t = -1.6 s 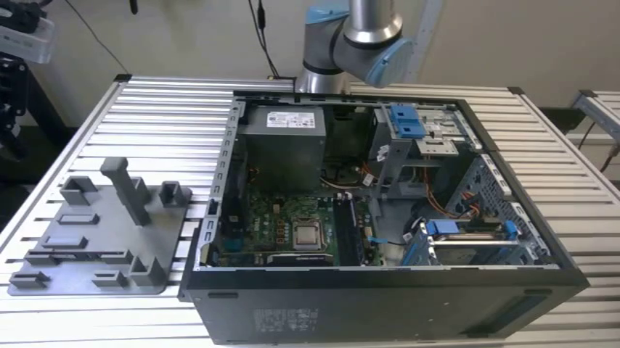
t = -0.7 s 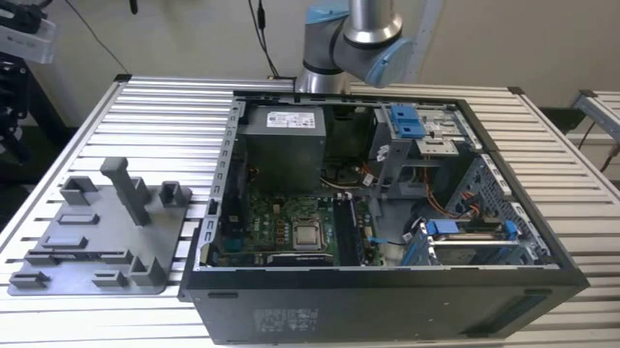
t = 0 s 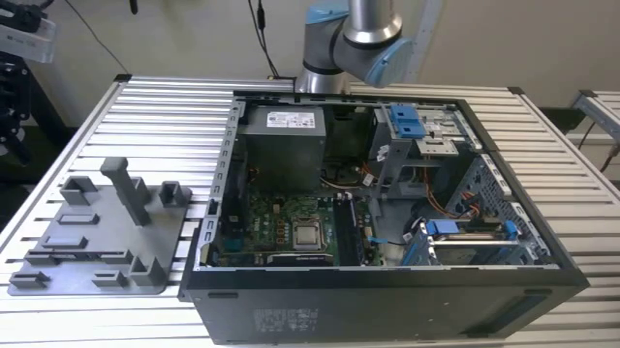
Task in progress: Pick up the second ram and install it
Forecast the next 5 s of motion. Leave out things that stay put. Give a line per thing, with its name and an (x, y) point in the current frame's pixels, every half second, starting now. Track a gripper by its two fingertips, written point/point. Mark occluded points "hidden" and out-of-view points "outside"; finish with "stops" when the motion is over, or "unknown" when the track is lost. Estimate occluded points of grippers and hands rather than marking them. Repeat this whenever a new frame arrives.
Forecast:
gripper: (20, 168)/(20, 169) (22, 166)/(18, 171) (28, 160)/(12, 177) (30, 158)/(10, 179) (31, 158)/(10, 179) (34, 161)/(14, 182) (38, 167)/(18, 188) (42, 172)/(23, 193) (45, 177)/(27, 198) (49, 182)/(31, 202) (52, 186)/(35, 206)

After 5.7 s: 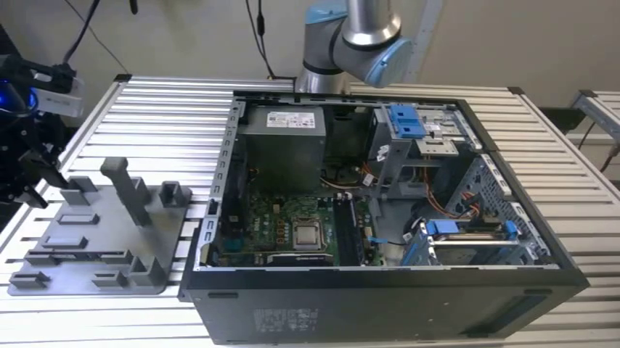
gripper: (57, 192)/(40, 212) (60, 196)/(44, 216) (63, 200)/(47, 220) (66, 203)/(50, 223) (68, 206)/(53, 226) (71, 209)/(55, 229) (73, 212)/(58, 232) (75, 215)/(60, 235) stops

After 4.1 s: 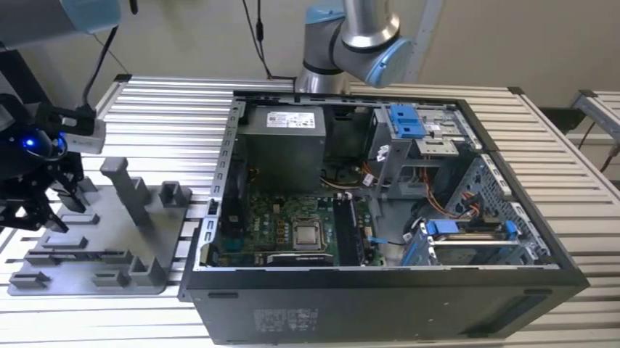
gripper: (76, 216)/(61, 236) (76, 217)/(62, 236) (77, 217)/(62, 237) (78, 218)/(63, 238) (80, 222)/(66, 242) (81, 224)/(68, 244) (80, 226)/(68, 245) (80, 226)/(68, 245) (81, 227)/(70, 247) (82, 231)/(71, 250) (80, 237)/(69, 257)

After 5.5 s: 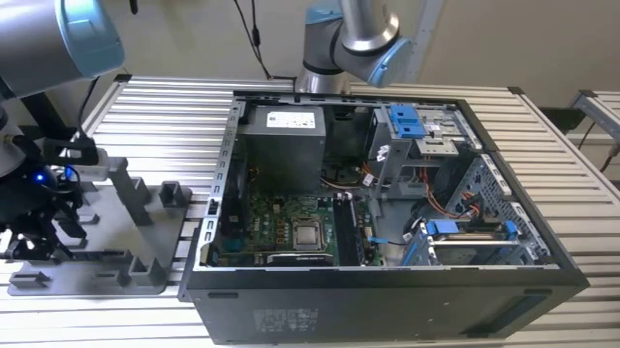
gripper: (78, 243)/(67, 263) (80, 246)/(69, 267) (81, 248)/(71, 269) (82, 249)/(73, 269) (83, 249)/(74, 269) (82, 249)/(74, 269) (82, 249)/(74, 269) (81, 254)/(76, 264) stops

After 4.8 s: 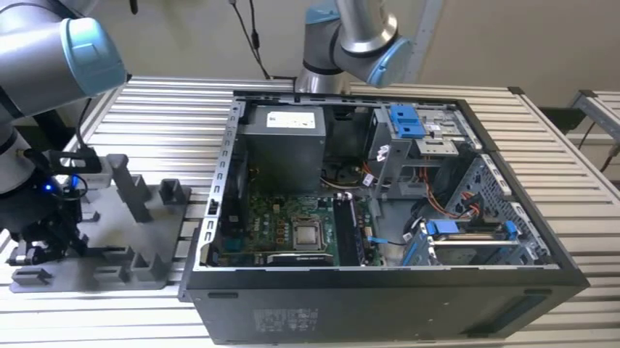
RAM stick: (78, 253) (78, 253) (78, 253) (77, 251) (74, 248) (72, 246) (69, 242) (66, 238) (63, 234) (60, 230) (57, 225)
gripper: (79, 258)/(78, 260) (79, 258)/(78, 260) (79, 258)/(78, 260) (79, 257)/(78, 260) (76, 254)/(75, 257) (72, 251)/(71, 253) (69, 247)/(68, 250) (66, 244)/(65, 246) (62, 240)/(61, 242) (59, 236)/(57, 239) (55, 233)/(54, 235)

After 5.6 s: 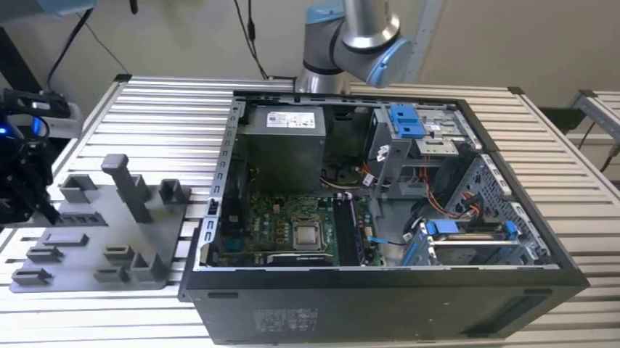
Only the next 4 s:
RAM stick: (53, 219) (49, 215) (45, 210) (41, 205) (37, 200) (33, 195) (29, 190) (24, 184) (18, 177)
gripper: (50, 227)/(49, 230) (45, 222)/(44, 225) (40, 217)/(39, 220) (35, 212)/(34, 214) (31, 208)/(30, 210) (27, 203)/(25, 206) (22, 198)/(20, 200) (16, 191)/(14, 194) (9, 185)/(7, 187)

